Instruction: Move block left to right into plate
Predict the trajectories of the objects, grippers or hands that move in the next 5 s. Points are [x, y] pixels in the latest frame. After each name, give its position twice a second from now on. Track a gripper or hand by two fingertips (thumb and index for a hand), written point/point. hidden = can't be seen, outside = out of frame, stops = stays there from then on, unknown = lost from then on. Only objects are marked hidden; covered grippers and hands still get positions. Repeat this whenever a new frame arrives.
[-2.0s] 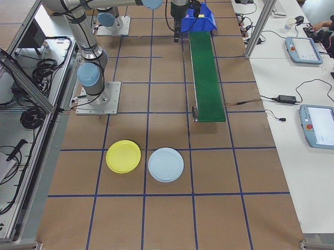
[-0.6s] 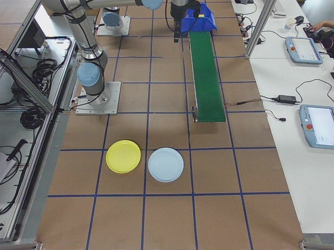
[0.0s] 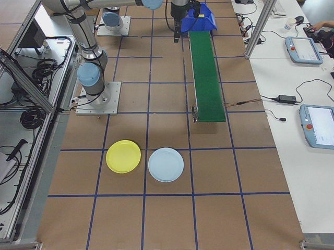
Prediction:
purple block: hidden hidden hidden hidden hidden hidden [198, 35] [199, 39] [199, 42] [200, 45] [200, 48]
right gripper: [196, 17]/[196, 15] [196, 18]/[196, 15] [196, 18]/[196, 15] [196, 18]/[196, 15] [196, 20]/[196, 17] [197, 27]/[197, 24] [198, 34]/[198, 30] [198, 29]/[197, 26] [197, 23]/[197, 20] [196, 20]/[196, 17] [196, 20]/[196, 17]

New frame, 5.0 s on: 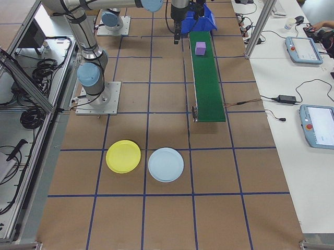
purple block: [200, 48] [201, 52] [201, 55] [201, 58] [202, 62] [202, 66] [203, 70] [203, 73] [204, 76] [204, 81] [203, 90]
yellow block: hidden hidden hidden [199, 6] [199, 18] [198, 30] [199, 37] [199, 40] [200, 43] [201, 46] [201, 50]
left gripper: [176, 44]/[177, 40] [177, 46]/[178, 42] [178, 48]/[179, 44] [180, 52]/[181, 47] [192, 70]/[193, 65] [204, 88]/[204, 83] [209, 95]/[208, 89] [208, 91]/[207, 85] [207, 87]/[206, 81] [207, 89]/[206, 82] [205, 98]/[204, 91]
right gripper: [196, 20]/[196, 17] [197, 15]/[197, 12] [198, 11]/[198, 8] [200, 8]/[199, 4] [202, 11]/[200, 7] [205, 14]/[202, 9] outside outside outside outside outside

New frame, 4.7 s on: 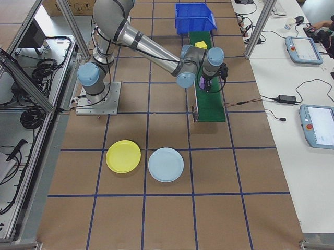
purple block: [205, 83] [201, 98] [197, 113] [193, 128] [182, 141] [172, 155] [167, 161] stops
yellow block: [201, 48] [201, 51] [202, 55] [202, 58] [203, 62] [203, 66] hidden hidden hidden [205, 82] [205, 87]
left gripper: [207, 91]/[206, 84] [203, 105]/[202, 98] [198, 119]/[198, 112] [194, 133]/[193, 126] [187, 145]/[186, 138] [180, 157]/[178, 149] [189, 139]/[187, 132] [210, 101]/[208, 95] [211, 90]/[208, 84] [211, 86]/[208, 80] [209, 91]/[206, 85]
human hand: [313, 30]/[309, 29] [308, 25]/[304, 23] [303, 20]/[299, 16] [298, 16]/[294, 10] stops

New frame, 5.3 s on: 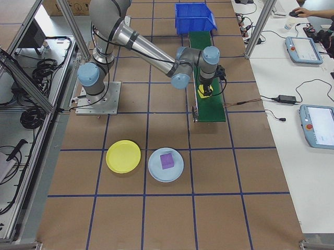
yellow block: [205, 91] [192, 109] [170, 125] [141, 141] [120, 152] stops
left gripper: [207, 95]/[205, 89] [192, 114]/[192, 107] [169, 131]/[170, 123] [140, 147]/[142, 139] [122, 155]/[125, 147] [136, 136]/[139, 129] [151, 118]/[152, 112] [167, 84]/[169, 78] [177, 57]/[178, 52] [181, 42]/[182, 37] [181, 42]/[182, 37]
human hand: [297, 16]/[292, 11] [297, 16]/[292, 11] [294, 13]/[288, 9] [287, 8]/[283, 5] [284, 6]/[279, 3] [290, 10]/[284, 6] [296, 14]/[289, 8] [296, 16]/[290, 11] [296, 16]/[289, 12] [300, 14]/[295, 11] [309, 11]/[308, 8]

